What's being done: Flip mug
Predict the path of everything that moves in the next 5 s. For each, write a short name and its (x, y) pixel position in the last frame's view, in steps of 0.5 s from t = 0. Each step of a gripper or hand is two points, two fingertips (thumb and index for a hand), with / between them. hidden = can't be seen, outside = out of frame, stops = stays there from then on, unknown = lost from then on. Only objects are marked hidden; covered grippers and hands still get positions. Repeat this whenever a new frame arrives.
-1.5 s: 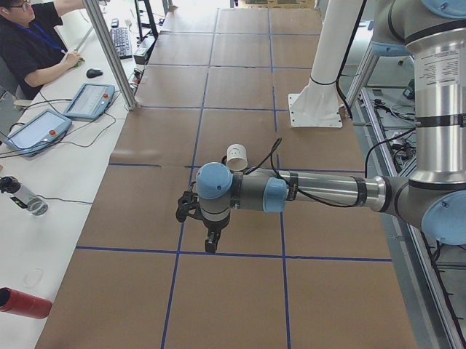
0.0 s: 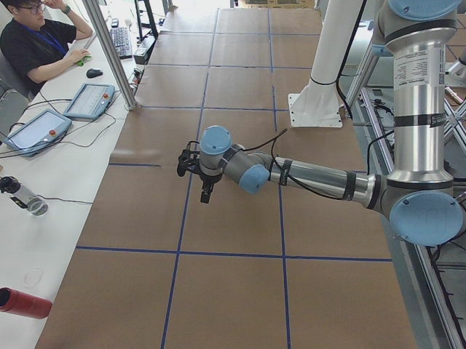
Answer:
white mug with black handle: (236, 157) (236, 157) (236, 157) (236, 157) (236, 157) (236, 154) (235, 146) (227, 127) (221, 111) (222, 106) (225, 102)
green-handled tool: (83, 55) (89, 56) (95, 56) (99, 56) stops
black robot gripper: (204, 203)/(206, 199) (215, 195)/(217, 190) (226, 187)/(227, 181) (234, 179)/(235, 172) (235, 171)/(235, 163) (235, 162)/(235, 155) (233, 153)/(233, 148) (227, 130)/(227, 126) (220, 109)/(220, 106) (221, 103)/(222, 99) (222, 97)/(224, 94)
human hand on the left: (84, 50)/(90, 54) (86, 52)/(92, 56) (88, 53)/(94, 58) (89, 55)/(96, 59) (89, 55)/(96, 59) (90, 55)/(96, 59) (90, 55)/(97, 58) (92, 53)/(99, 57) (95, 51)/(102, 54) stops
human hand on the right: (45, 4)/(40, 1) (47, 6)/(42, 2) (48, 7)/(43, 3) (50, 7)/(45, 3) (52, 3)/(47, 1) (55, 2)/(49, 0) (57, 2)/(51, 0) (56, 2)/(50, 0) (54, 2)/(48, 1) (50, 6)/(44, 4) (45, 11)/(40, 8)

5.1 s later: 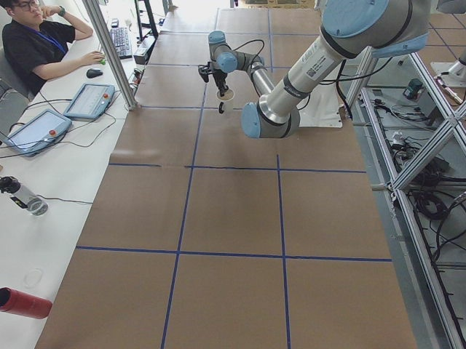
black robot gripper: (223, 96)/(224, 92) (226, 97)/(227, 93) (228, 98)/(230, 94) (230, 97)/(231, 94) (224, 102)/(225, 99) (202, 141)/(205, 137) (188, 185)/(192, 181) (187, 239)/(192, 236) (187, 266)/(192, 263) (186, 262)/(191, 259) (185, 258)/(190, 254)

